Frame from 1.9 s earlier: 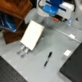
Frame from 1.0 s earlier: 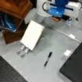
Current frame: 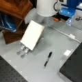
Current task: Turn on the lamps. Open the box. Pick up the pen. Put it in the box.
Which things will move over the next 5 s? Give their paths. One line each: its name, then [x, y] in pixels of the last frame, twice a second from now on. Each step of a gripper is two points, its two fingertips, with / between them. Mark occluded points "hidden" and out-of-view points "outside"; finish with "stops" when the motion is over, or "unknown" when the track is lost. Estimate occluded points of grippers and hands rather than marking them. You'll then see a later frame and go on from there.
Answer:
gripper: [67, 16]/[79, 19] [69, 14]/[80, 17] [69, 16]/[79, 19] [70, 16]/[77, 19] [73, 19]/[74, 19] [73, 21]/[73, 21] [73, 24]/[73, 24] [73, 25]/[73, 25] [73, 28]/[73, 28] [73, 30]/[73, 30] [72, 33]/[72, 33]

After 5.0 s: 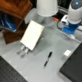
gripper: [72, 33]/[72, 33] [72, 34]/[72, 34] [71, 36]/[71, 36] [69, 36]/[69, 36] [69, 36]/[69, 36] [70, 32]/[70, 32] [71, 30]/[71, 30] [72, 26]/[72, 26] [72, 23]/[74, 23] [68, 21]/[78, 24] [67, 21]/[78, 24]

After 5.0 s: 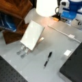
gripper: [67, 21]/[78, 24] [66, 23]/[77, 27] [63, 29]/[74, 34] [61, 35]/[72, 40] [61, 40]/[71, 45] [60, 43]/[70, 47] [61, 45]/[70, 47] [62, 47]/[69, 47] [62, 48]/[69, 48] [63, 49]/[70, 49] [65, 51]/[72, 51]

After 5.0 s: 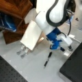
black box lid: [75, 66] [75, 66] [75, 66] [75, 66] [75, 66] [75, 66] [75, 66] [75, 65] [75, 65] [75, 64] [76, 64]
gripper: [65, 51]/[72, 51] [66, 52]/[73, 52] [67, 53]/[74, 53] [66, 53]/[73, 53] [67, 54]/[72, 54] [70, 54]/[71, 54] [70, 54]/[71, 54] [70, 53]/[71, 53] [70, 52]/[71, 52] [72, 50]/[73, 50] [74, 49]/[76, 48]

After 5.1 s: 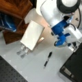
black box lid: [76, 64] [78, 64] [80, 66] [81, 69] hidden hidden hidden hidden hidden hidden hidden
gripper: [75, 49]/[76, 48] [79, 47]/[81, 47] outside outside outside outside outside outside outside outside outside

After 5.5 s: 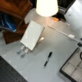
gripper: outside outside outside outside outside [81, 45]/outside [68, 39]/outside [61, 37]/[77, 38] [56, 37]/[72, 38] [46, 41]/[61, 40] [44, 46]/[58, 45]

